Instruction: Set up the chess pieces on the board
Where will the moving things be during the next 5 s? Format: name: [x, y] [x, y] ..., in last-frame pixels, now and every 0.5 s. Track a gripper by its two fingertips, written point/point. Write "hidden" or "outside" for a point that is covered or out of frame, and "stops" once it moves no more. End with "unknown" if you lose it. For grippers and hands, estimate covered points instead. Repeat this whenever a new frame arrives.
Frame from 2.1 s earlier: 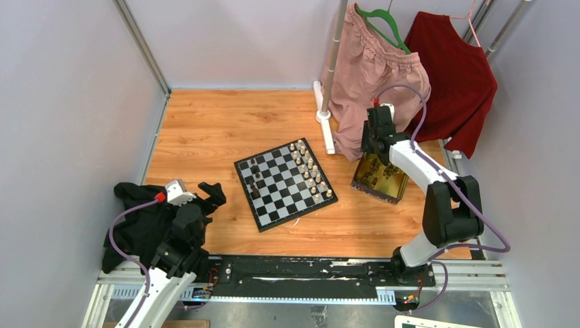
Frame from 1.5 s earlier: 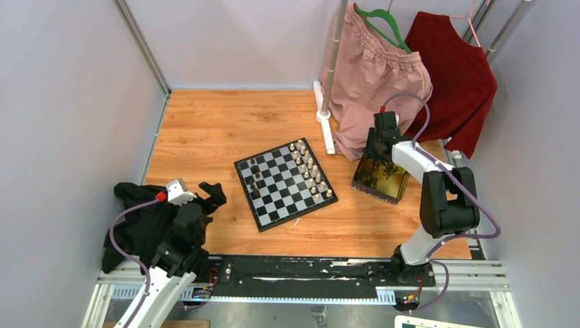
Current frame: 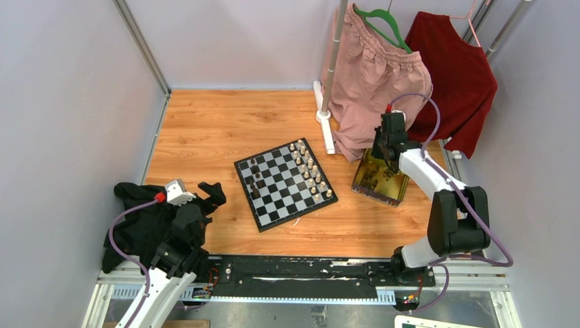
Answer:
robot's right gripper: [375, 152]/[377, 152] [331, 142]/[333, 142] [263, 156]/[265, 154] [243, 166]/[244, 164] [244, 175]/[246, 173] stops

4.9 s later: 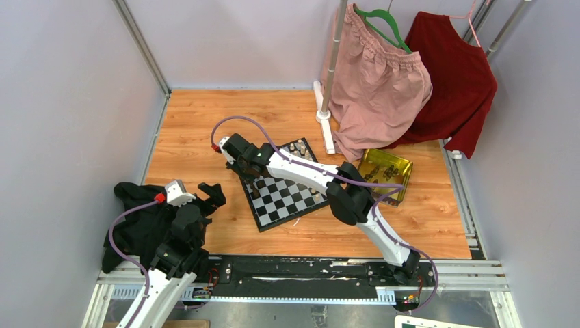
robot's right gripper: [246, 178]/[248, 175] [245, 177]/[248, 173] [252, 161]/[256, 156] [335, 145]/[341, 143] [371, 159]/[378, 159] [375, 167]/[381, 168] [376, 168]/[381, 169] [377, 168]/[380, 169] [377, 165]/[379, 166] [358, 153]/[361, 153] [302, 154]/[303, 153]

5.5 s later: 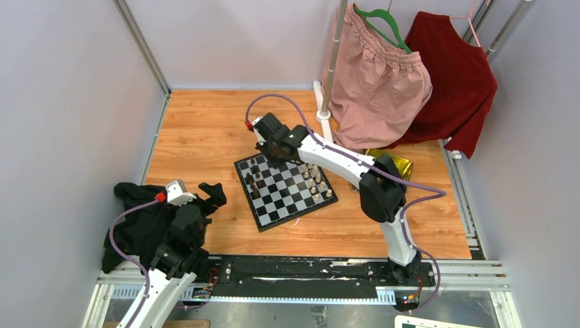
robot's right gripper: [273, 165]/[275, 163] [271, 173]/[273, 172] [270, 174]/[274, 171] [270, 173]/[274, 169] [303, 151]/[309, 147] [369, 168]/[376, 168] [372, 170]/[379, 171] [370, 171]/[375, 172] [373, 171]/[373, 171] [376, 157]/[377, 157] [333, 137]/[333, 137]

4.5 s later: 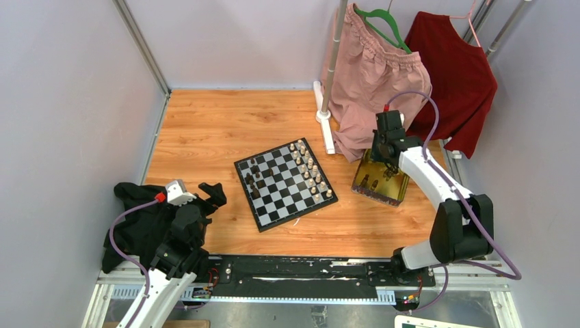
robot's left gripper: [197, 194]/[219, 183] [197, 194]/[219, 183] [197, 195]/[219, 183] [197, 194]/[219, 183] [197, 194]/[219, 183] [197, 195]/[219, 183] [197, 195]/[219, 183] [199, 194]/[220, 183] [220, 188]/[244, 186] [237, 175]/[264, 179] [262, 170]/[286, 178]
robot's right gripper: [376, 157]/[377, 157] [332, 137]/[332, 137] [287, 144]/[288, 144] [278, 162]/[279, 162] [277, 174]/[277, 174] [277, 179]/[277, 179] [275, 182]/[278, 178] [276, 177]/[280, 173] [301, 159]/[310, 154] [327, 154]/[337, 151] [339, 149]/[349, 147]

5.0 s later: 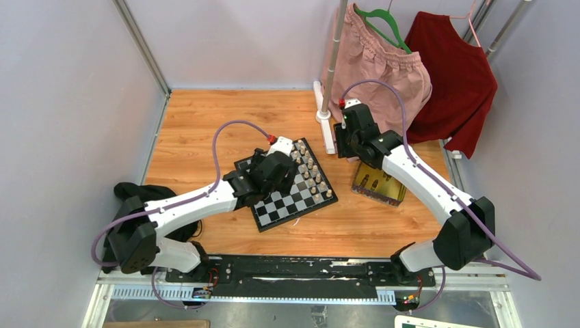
robot's left gripper: [263, 169]/[287, 178] [271, 171]/[285, 175] [274, 174]/[284, 177] [274, 176]/[282, 178] [275, 179]/[280, 180] [272, 176]/[275, 177] [252, 154]/[255, 154] [235, 154]/[238, 154] [240, 157]/[243, 157] stops

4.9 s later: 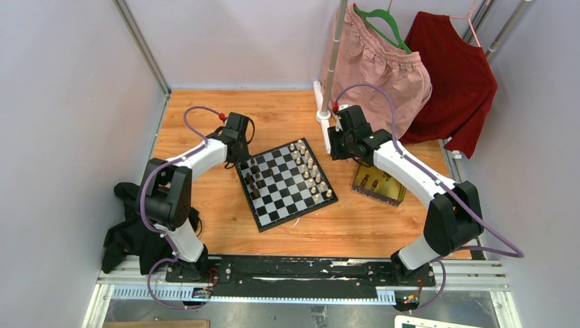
robot's left gripper: [240, 159]/[243, 158] [240, 159]/[243, 159] [238, 159]/[244, 158] [230, 149]/[239, 146] [251, 153]/[266, 154] [260, 167]/[274, 169] [266, 168]/[276, 170] [269, 169]/[275, 170] [271, 168]/[273, 169] [260, 153]/[263, 154] [237, 161]/[239, 160]

